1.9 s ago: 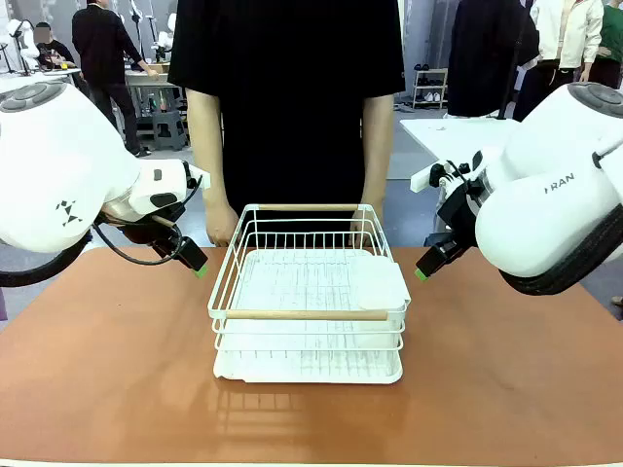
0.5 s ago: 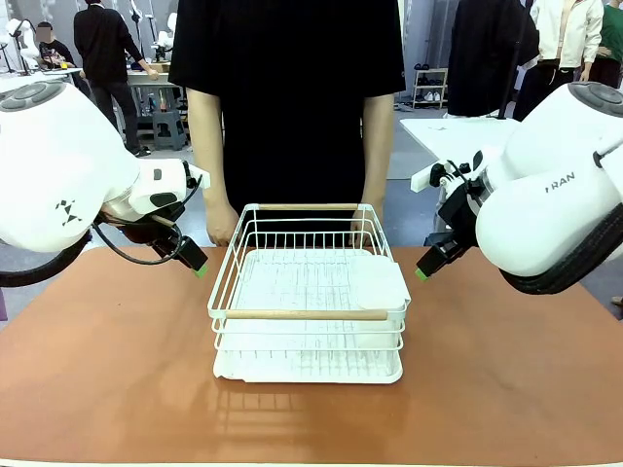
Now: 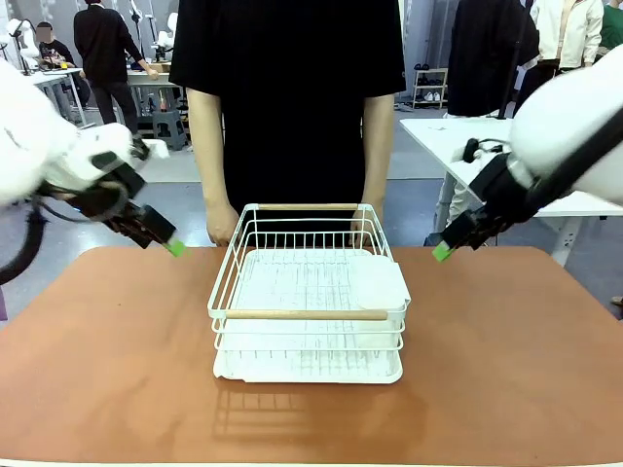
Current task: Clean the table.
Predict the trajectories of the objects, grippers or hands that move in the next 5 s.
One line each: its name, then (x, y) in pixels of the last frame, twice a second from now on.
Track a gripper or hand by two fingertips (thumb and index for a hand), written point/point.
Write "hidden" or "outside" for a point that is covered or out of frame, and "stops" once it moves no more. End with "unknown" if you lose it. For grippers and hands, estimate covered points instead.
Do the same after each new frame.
robot's left gripper: (181, 255)/(152, 245) (108, 215)/(108, 237) (74, 239)/(76, 272) (77, 235)/(79, 267) (33, 232)/(43, 282) outside/(8, 273) outside outside stops
robot's right gripper: (470, 246)/(438, 256) (497, 261)/(481, 247) (548, 299)/(546, 268) (536, 287)/(534, 258) (553, 291)/(542, 250) (578, 271)/(567, 226) (588, 274)/(578, 228) (618, 277)/(617, 229) (621, 278)/outside stops

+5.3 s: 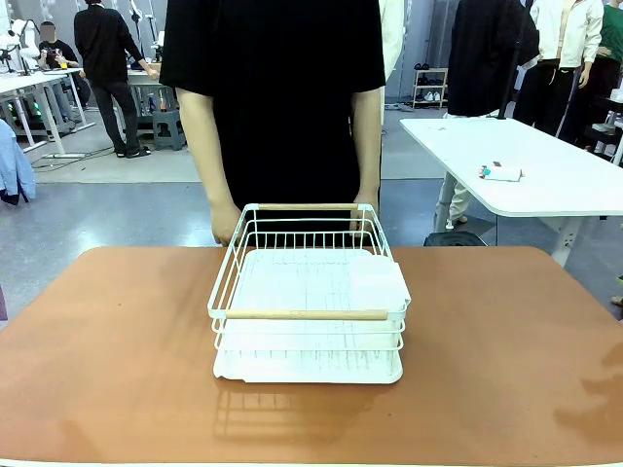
pink-handled lint roller: (500, 172) (500, 172) (500, 172) (500, 172) (505, 174) (480, 162) (448, 147) (416, 131) (407, 101) (338, 119) (269, 118)
hand on the left: (239, 239)/(231, 244) (315, 238)/(307, 246) (391, 224)/(384, 233) (401, 233)/(397, 238) (406, 240)/(401, 243) (375, 239)/(369, 243) (335, 235)/(328, 241) (295, 232)/(286, 239) (272, 207)/(265, 217) (327, 101)/(328, 123) (265, 109)/(267, 126)
hand on the right: (352, 230)/(359, 235) (368, 199)/(376, 206) (393, 189)/(399, 194) (469, 153)/(480, 157) (489, 164)/(499, 164) (476, 156)/(486, 153) (456, 142)/(464, 139) (436, 128)/(443, 124) (408, 91)/(419, 87) (334, 91)/(336, 99) (362, 137)/(358, 148)

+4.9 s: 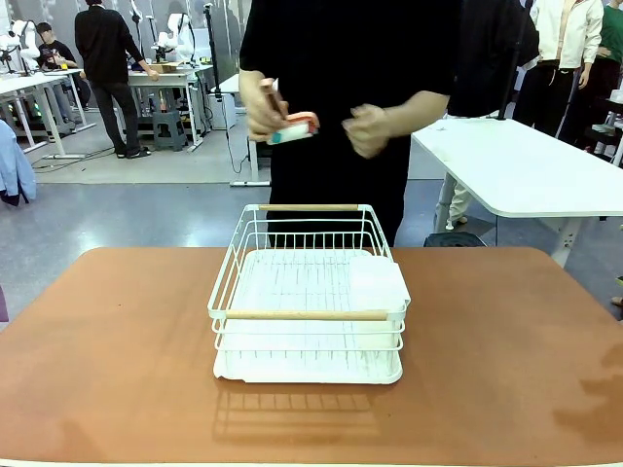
pink-handled lint roller: (286, 117) (211, 126) (177, 144) (148, 159) (144, 160) (137, 154) (137, 153) (134, 152) (130, 148) stops
hand on the left: (284, 107)/(284, 124) (202, 120)/(208, 135) (167, 133)/(175, 152) (139, 146)/(145, 164) (135, 147)/(142, 166) (128, 141)/(136, 161) (128, 139)/(135, 160) (126, 138)/(133, 159) (121, 135)/(128, 157) stops
hand on the right: (351, 111)/(344, 124) (395, 220)/(403, 225) (400, 239)/(405, 244) (381, 233)/(386, 238) (380, 233)/(386, 240) (382, 235)/(387, 242) stops
robot's left gripper: outside outside outside outside outside outside (23, 108)/(10, 175) (21, 105)/(8, 171) (67, 104)/(42, 159) (78, 121)/(41, 168) (84, 109)/(51, 155)

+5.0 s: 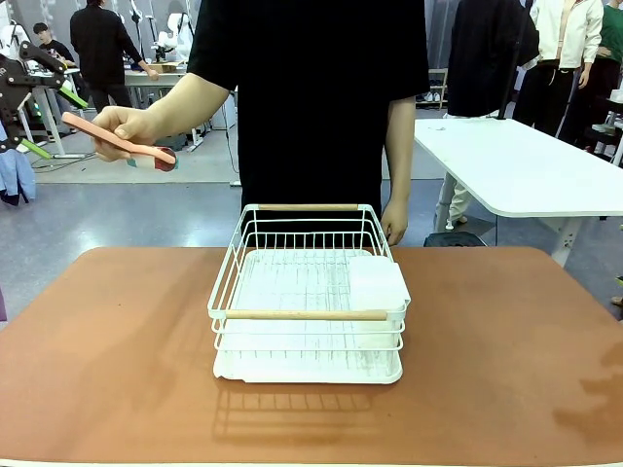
pink-handled lint roller: (128, 146) (125, 146) (123, 147) (121, 149) (118, 153) stops
hand on the left: (119, 133)/(127, 156) (116, 133)/(125, 156) (114, 134)/(122, 156) (113, 135)/(121, 157) (109, 138)/(113, 155) (101, 126)/(88, 116) (163, 175)/(152, 172) (225, 224)/(217, 229) (233, 226)/(230, 237) (228, 217)/(230, 233) (226, 214)/(229, 235)
hand on the right: (385, 237)/(389, 244) (385, 237)/(389, 244) (385, 237)/(389, 244) (385, 237)/(389, 244) (385, 237)/(389, 244) (385, 237)/(389, 244) (384, 237)/(388, 244) (383, 236)/(388, 243) (389, 230)/(391, 243) (396, 222)/(396, 243) (398, 218)/(398, 246)
robot's left gripper: (84, 109)/(51, 155) (93, 107)/(63, 152) (98, 124)/(87, 142) (93, 135)/(92, 137) (95, 132)/(89, 142) stops

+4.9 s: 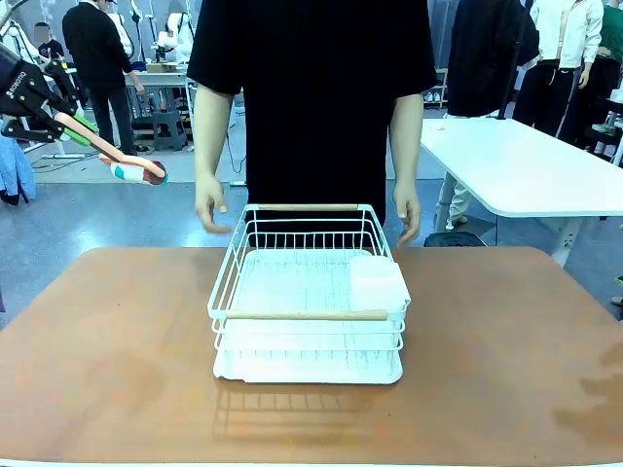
pink-handled lint roller: (117, 156) (117, 156) (117, 156) (140, 144) (181, 175) (197, 206) (199, 211) (193, 228) (189, 266) (196, 280) (205, 286)
white wire dish rack: (309, 297) (309, 297) (313, 278) (327, 152) (327, 127) (329, 128) (321, 128) (310, 128) (303, 127) stops
hand on the left: (224, 210)/(230, 230) (234, 229)/(226, 259) (238, 194)/(226, 224) (252, 92)/(240, 128) (260, 76)/(250, 109) (264, 76)/(252, 109) (258, 77)/(247, 110) (249, 79)/(240, 111) stops
hand on the right: (402, 216)/(399, 243) (382, 225)/(391, 257) (375, 194)/(389, 222) (384, 94)/(400, 123) (382, 75)/(400, 105) (381, 76)/(400, 107) (374, 79)/(392, 108) (363, 78)/(379, 107) (359, 79)/(373, 107) stops
robot's left gripper: (94, 133)/(88, 143) (94, 133)/(88, 143) (94, 133)/(88, 143) (109, 123)/(103, 134) (150, 158)/(146, 168) (169, 198)/(164, 206) (170, 196)/(164, 204) (168, 205)/(162, 212) (157, 250)/(151, 257) (176, 266)/(170, 272) (175, 266)/(169, 272)

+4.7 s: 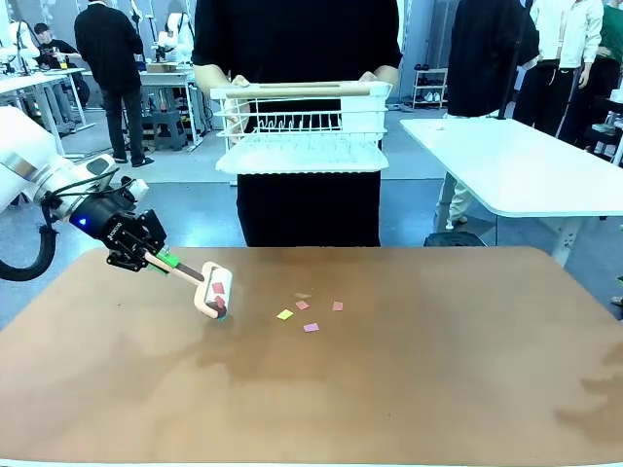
pink-handled lint roller: (201, 283) (208, 288) (216, 293) (235, 294) (267, 295) (295, 297) (317, 298) (338, 299) (356, 300) (365, 301) (350, 279)
white wire dish rack: (302, 127) (302, 127) (302, 127) (303, 117) (305, 108) (305, 102) (300, 98) (293, 99) (288, 101) (285, 103) (282, 104)
yellow paper scrap: (284, 314) (284, 314) (284, 314) (284, 314) hidden (315, 299) hidden hidden (376, 305) (379, 304) (367, 276)
pink paper scrap: (303, 306) (303, 306) (303, 306) (303, 306) (303, 306) hidden (342, 291) hidden hidden hidden hidden
pink paper scrap: (338, 306) (338, 306) (338, 306) (338, 306) (338, 306) (338, 306) hidden hidden (386, 296) (388, 297) (373, 271)
purple paper scrap: (311, 328) (311, 328) (311, 328) (311, 328) (311, 328) (313, 328) (328, 315) (360, 323) (376, 331) (379, 333) (368, 312)
hand on the left: (246, 82)/(236, 112) (247, 81)/(236, 112) (247, 81)/(236, 112) (247, 73)/(239, 105) (247, 65)/(242, 99) (246, 60)/(242, 94) (244, 56)/(239, 92) (240, 56)/(235, 93) (238, 58)/(232, 95) (235, 59)/(230, 97) (232, 59)/(227, 97)
hand on the right: (360, 79)/(373, 107) (360, 78)/(373, 107) (360, 78)/(373, 107) (362, 69)/(374, 99) (362, 60)/(375, 91) (359, 56)/(371, 87) (354, 54)/(365, 84) (347, 56)/(359, 84) (344, 58)/(355, 86) (341, 60)/(353, 88) (338, 61)/(350, 90)
robot's left gripper: (176, 266)/(170, 272) (181, 266)/(175, 272) (194, 273)/(188, 278) (206, 276)/(200, 282) (243, 278)/(238, 283) (274, 279)/(268, 285) (296, 280)/(290, 286) (319, 282)/(313, 288) (333, 283)/(326, 289) (347, 284)/(340, 290) (333, 270)/(327, 277)

